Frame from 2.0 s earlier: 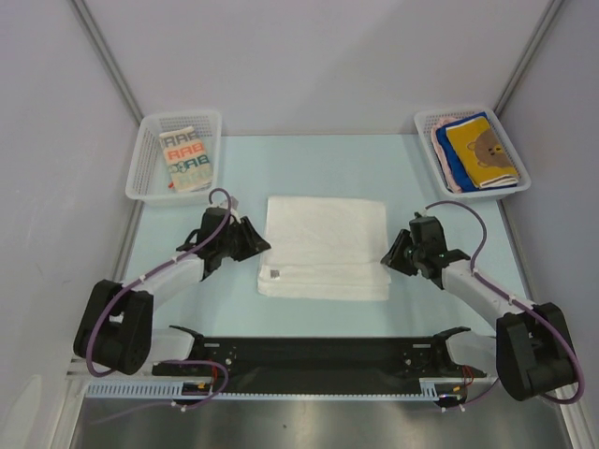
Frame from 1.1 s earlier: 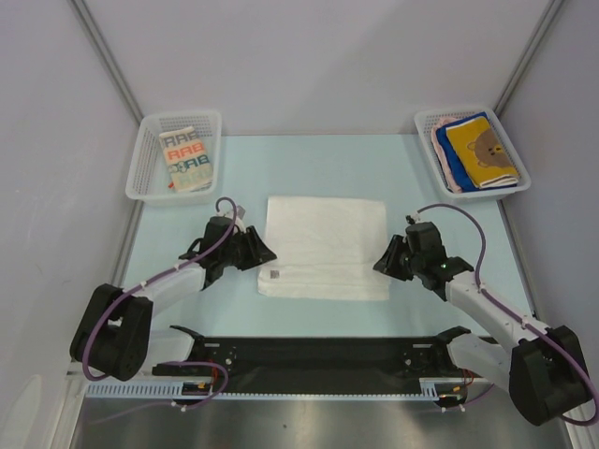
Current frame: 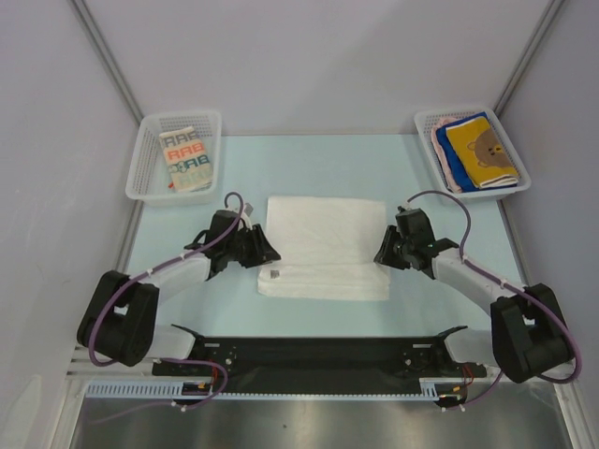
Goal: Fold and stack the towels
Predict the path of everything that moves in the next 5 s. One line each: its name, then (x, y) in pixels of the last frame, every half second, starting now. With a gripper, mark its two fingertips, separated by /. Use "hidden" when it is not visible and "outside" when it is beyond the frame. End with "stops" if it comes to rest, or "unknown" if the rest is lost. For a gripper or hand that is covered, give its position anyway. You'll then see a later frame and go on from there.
white towel: (325, 249) (325, 249) (325, 249) (325, 249) (325, 249) (325, 249) (325, 242) (327, 206) (327, 202) (326, 220) (325, 236)
robot's left gripper: (272, 259)/(279, 257) (271, 265)/(278, 263) (264, 256)/(274, 253) (259, 259)/(271, 256) (261, 263)/(272, 260) (268, 264)/(268, 264) (276, 198)/(276, 198) (273, 106)/(273, 106) (274, 99)/(274, 99) (269, 134)/(269, 134) (263, 181)/(263, 181)
robot's right gripper: (375, 259)/(381, 260) (373, 269)/(379, 271) (377, 254)/(385, 256) (373, 259)/(382, 260) (373, 263)/(382, 264) (378, 268)/(380, 268) (383, 198)/(383, 198) (396, 118)/(396, 118) (393, 107)/(393, 107) (397, 139)/(397, 139) (392, 184)/(392, 184)

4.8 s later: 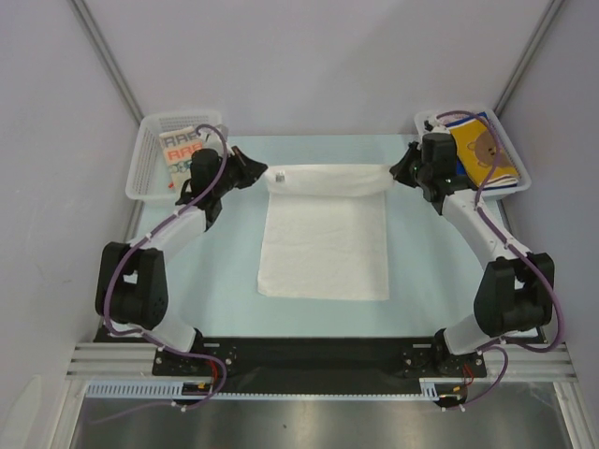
white towel: (326, 233) (325, 243) stops
robot's left gripper: (265, 165)/(265, 165) (260, 195)/(260, 195) (263, 214)/(263, 214) (261, 217)/(261, 217) (259, 227)/(259, 227) (260, 254)/(261, 254) (253, 268)/(261, 264) (255, 272)/(267, 268) (256, 271)/(268, 267) (260, 271)/(269, 266) (264, 270)/(269, 267)
robot's right gripper: (394, 170)/(394, 170) (391, 200)/(391, 200) (391, 219)/(391, 219) (391, 228)/(391, 228) (390, 231)/(390, 231) (383, 259)/(384, 259) (386, 259)/(399, 264) (379, 267)/(394, 271) (383, 275)/(398, 279) (380, 280)/(394, 282) (387, 280)/(391, 281)

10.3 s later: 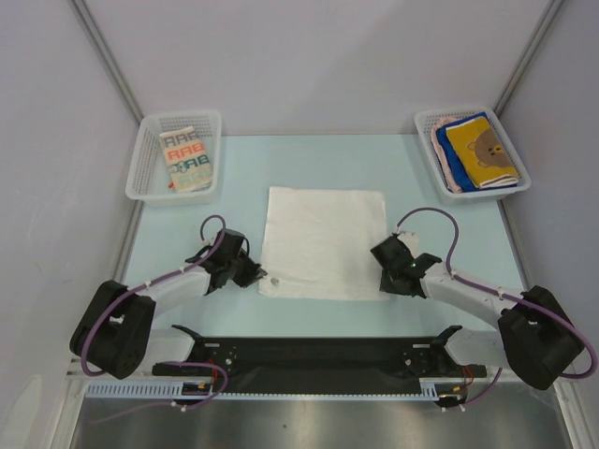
white towel: (325, 245) (325, 245) (325, 245) (324, 245) (324, 246) (325, 246) (325, 235) (326, 224) (325, 231) (325, 239) (325, 243)
robot's left gripper: (264, 273)/(264, 273) (264, 272)/(264, 272) (262, 268)/(262, 268) (259, 262)/(259, 262) (257, 262)/(257, 262) (262, 235)/(262, 235) (270, 146)/(270, 146) (273, 138)/(273, 138) (268, 163)/(268, 163) (264, 170)/(264, 170) (259, 180)/(259, 180)
robot's right gripper: (386, 285)/(395, 287) (390, 285)/(390, 285) (389, 280)/(389, 280) (390, 276)/(390, 276) (390, 279)/(390, 279) (392, 238)/(392, 238) (397, 152)/(397, 152) (400, 149)/(400, 149) (404, 178)/(404, 178) (405, 187)/(405, 187) (403, 195)/(403, 195)

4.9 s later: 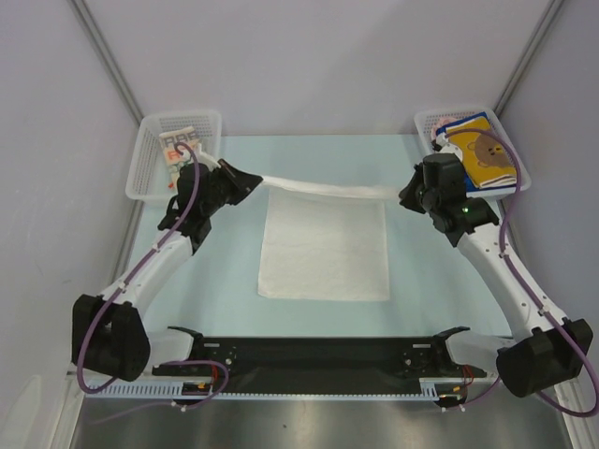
robot's left gripper: (260, 178)/(260, 178) (258, 199)/(258, 199) (258, 239)/(258, 239) (258, 262)/(258, 262) (257, 256)/(257, 256) (257, 258)/(257, 258) (259, 282)/(259, 282) (260, 277)/(260, 277) (258, 265)/(258, 265) (258, 284)/(258, 284) (260, 290)/(260, 290)
robot's right gripper: (403, 193)/(403, 193) (401, 209)/(401, 209) (392, 254)/(392, 254) (390, 265)/(390, 265) (392, 257)/(392, 257) (395, 256)/(395, 256) (394, 279)/(394, 279) (394, 274)/(394, 274) (399, 265)/(399, 265) (395, 282)/(395, 282) (394, 294)/(394, 294)

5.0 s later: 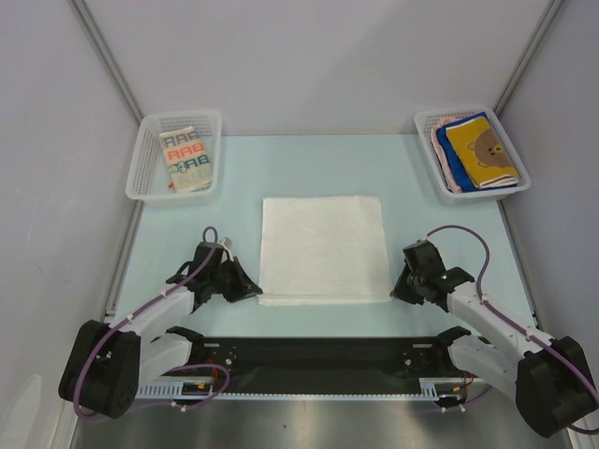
robot's left gripper: (260, 291)/(260, 291) (260, 292)/(260, 292) (258, 279)/(258, 279) (257, 281)/(257, 281) (261, 302)/(261, 302) (264, 300)/(267, 298) (256, 291)/(262, 288) (259, 218)/(268, 211) (289, 202)/(296, 195) (288, 210)/(294, 204) (273, 208)/(279, 201)
robot's right gripper: (393, 294)/(393, 294) (394, 293)/(394, 293) (397, 279)/(397, 279) (399, 277)/(399, 277) (396, 295)/(396, 295) (395, 295)/(398, 297) (392, 273)/(400, 277) (346, 205)/(354, 207) (317, 202)/(319, 203) (345, 206)/(346, 207) (366, 205)/(367, 206)

